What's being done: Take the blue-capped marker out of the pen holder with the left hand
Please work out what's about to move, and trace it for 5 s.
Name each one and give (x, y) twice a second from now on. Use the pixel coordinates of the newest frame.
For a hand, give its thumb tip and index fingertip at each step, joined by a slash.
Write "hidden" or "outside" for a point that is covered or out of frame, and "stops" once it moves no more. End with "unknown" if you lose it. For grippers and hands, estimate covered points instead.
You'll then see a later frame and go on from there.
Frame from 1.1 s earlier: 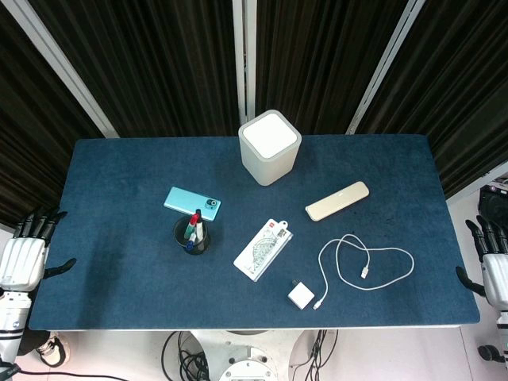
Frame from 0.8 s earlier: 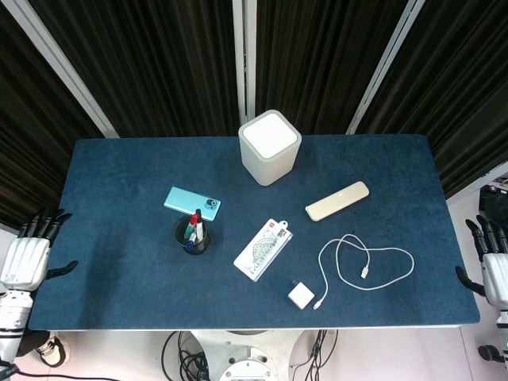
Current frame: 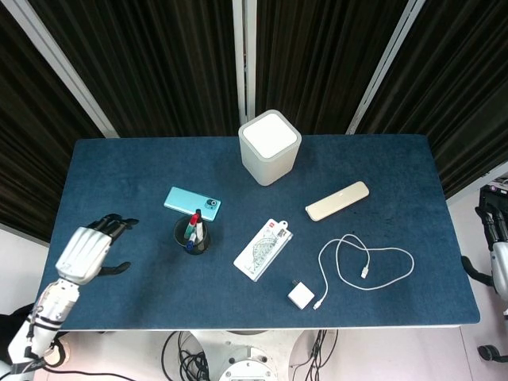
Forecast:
blue-capped marker: (193, 239) (193, 239) (193, 239) (193, 239) (193, 239) (194, 238) (192, 235) (162, 214) (136, 203) (145, 215) (157, 224)
left hand: (129, 264)/(137, 221) (171, 271)/(184, 240) (186, 256)/(197, 232) (186, 251)/(192, 239) (186, 249)/(190, 241) (187, 249)/(191, 241) (185, 247)/(187, 238) (153, 229)/(153, 218) (131, 213)/(131, 199) (127, 221)/(128, 190) (118, 229)/(117, 177)

